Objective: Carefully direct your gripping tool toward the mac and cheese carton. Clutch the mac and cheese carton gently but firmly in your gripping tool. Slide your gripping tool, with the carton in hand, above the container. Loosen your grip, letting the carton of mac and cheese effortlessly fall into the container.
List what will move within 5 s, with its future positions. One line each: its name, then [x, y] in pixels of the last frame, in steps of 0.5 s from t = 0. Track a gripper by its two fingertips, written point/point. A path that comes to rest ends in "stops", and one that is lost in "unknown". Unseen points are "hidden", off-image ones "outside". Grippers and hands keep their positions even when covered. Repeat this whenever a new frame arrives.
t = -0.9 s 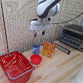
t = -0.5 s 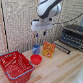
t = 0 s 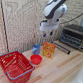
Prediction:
yellow and orange mac and cheese carton: [49, 50] [49, 50] [49, 50] [49, 50] [50, 49] [52, 42] [51, 33] [46, 27] [38, 25] [28, 31] [17, 45]
gripper: [52, 35]/[46, 36] [53, 40]/[47, 41] [53, 44]/[48, 46] [52, 45]/[48, 47] [50, 45]/[49, 46] [53, 37]/[51, 38] [52, 28]/[50, 29] [46, 22]/[44, 22] [38, 21]/[36, 21] [29, 25]/[26, 25] [17, 37]/[14, 37]

